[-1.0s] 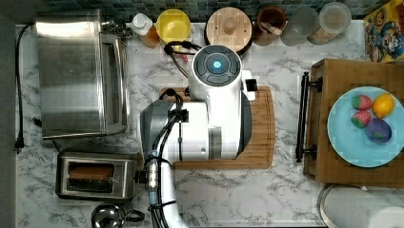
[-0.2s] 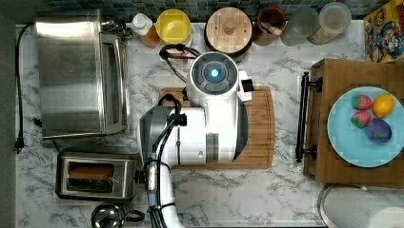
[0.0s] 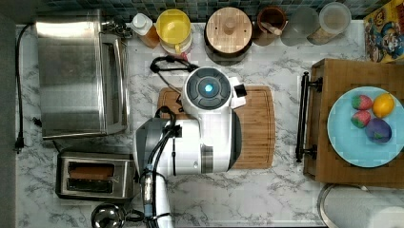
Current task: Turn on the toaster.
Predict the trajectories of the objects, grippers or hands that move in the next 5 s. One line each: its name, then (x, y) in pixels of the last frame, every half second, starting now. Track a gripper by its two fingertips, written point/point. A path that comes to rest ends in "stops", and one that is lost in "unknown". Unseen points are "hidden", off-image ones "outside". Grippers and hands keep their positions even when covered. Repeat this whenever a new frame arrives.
gripper: (203, 113)/(198, 110) (183, 132)/(177, 130) (168, 155)/(163, 153) (164, 173)/(158, 172) (156, 178)/(150, 178) (156, 181)/(151, 182) (151, 179)/(145, 179) (150, 179)/(144, 179) (151, 175)/(146, 175) (151, 172)/(146, 172) (151, 171)/(146, 171)

